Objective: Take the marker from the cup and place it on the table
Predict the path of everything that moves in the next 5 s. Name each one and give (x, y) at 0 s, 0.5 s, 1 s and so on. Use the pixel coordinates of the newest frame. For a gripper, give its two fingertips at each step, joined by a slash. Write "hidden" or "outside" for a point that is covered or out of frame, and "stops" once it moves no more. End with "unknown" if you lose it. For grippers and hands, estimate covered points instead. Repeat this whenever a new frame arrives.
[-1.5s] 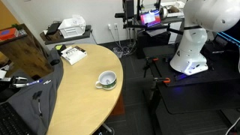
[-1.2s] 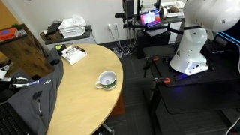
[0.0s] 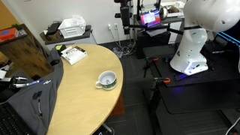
gray marker with blue cap: (108, 82) (108, 82) (108, 82) (108, 82) (108, 82) (108, 82) (108, 82) (106, 80) (101, 75) (96, 70) (93, 70)
gripper: (125, 26)/(127, 33) (113, 47)/(106, 56) (112, 60)/(101, 68) (110, 67)/(97, 72) (113, 73)/(102, 76) (114, 77)/(106, 79) (113, 78)/(104, 80) (111, 81)/(105, 82) (107, 78)/(104, 79) (102, 67)/(98, 67) (91, 70)/(87, 72)

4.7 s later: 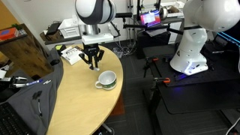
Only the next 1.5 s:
gray marker with blue cap: (94, 68) (92, 72) (91, 75) (89, 78)
gripper: (96, 68)/(93, 69) (89, 69)/(86, 71) (88, 70)/(83, 72) (91, 61)/(80, 66)

